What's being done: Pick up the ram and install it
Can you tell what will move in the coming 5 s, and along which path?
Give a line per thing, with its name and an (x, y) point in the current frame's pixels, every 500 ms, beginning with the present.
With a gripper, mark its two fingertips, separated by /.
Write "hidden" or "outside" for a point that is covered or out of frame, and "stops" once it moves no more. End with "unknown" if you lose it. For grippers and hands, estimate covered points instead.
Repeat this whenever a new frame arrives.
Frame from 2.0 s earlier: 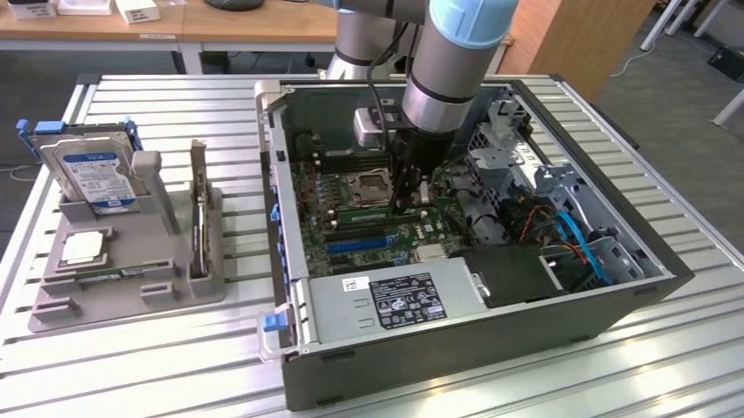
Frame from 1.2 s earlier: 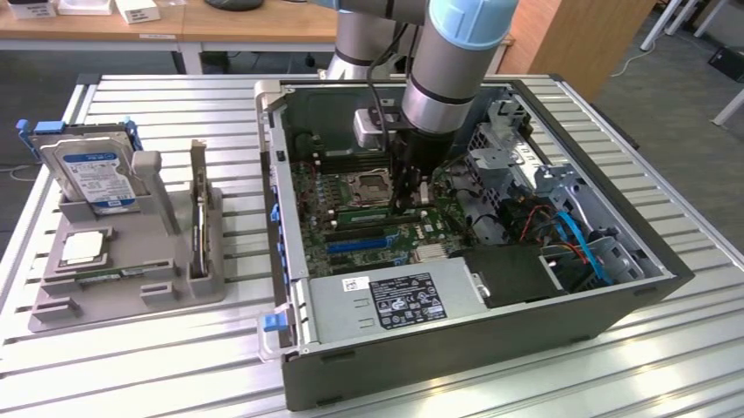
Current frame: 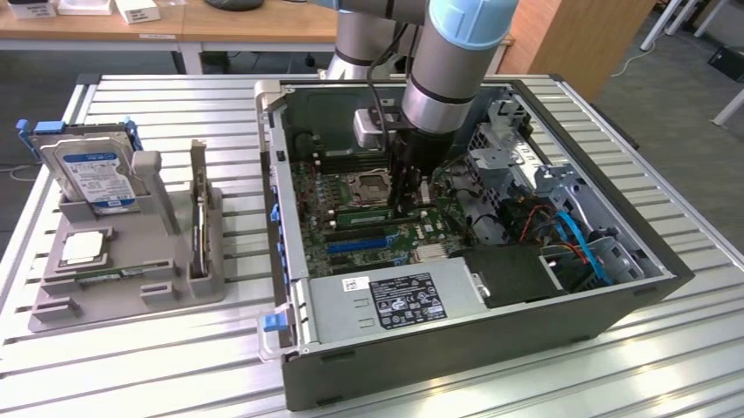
black robot gripper: (400, 217)/(396, 204) (401, 211)/(398, 199) (403, 206)/(399, 194) (404, 200)/(400, 189) (405, 196)/(402, 184) (407, 191)/(403, 179) (408, 186)/(404, 175) (409, 183)/(405, 172) stops

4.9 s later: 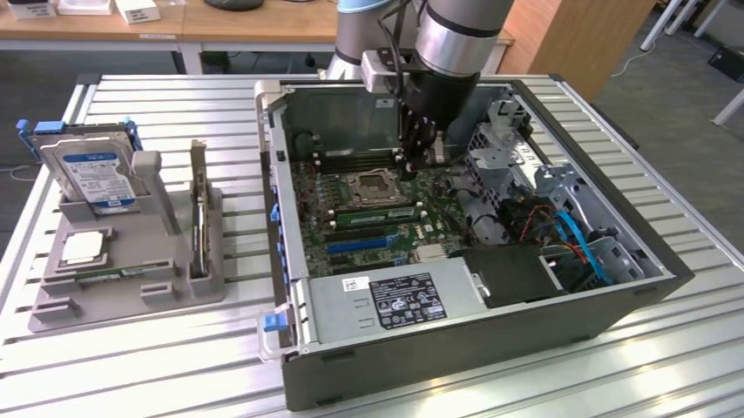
black robot gripper: (407, 180)/(406, 175) (412, 179)/(411, 175) (420, 179)/(419, 174) (429, 178)/(428, 173) (432, 179)/(430, 175) (430, 182)/(429, 177) (429, 185)/(428, 180) (428, 187)/(427, 182) (427, 190)/(426, 185) stops

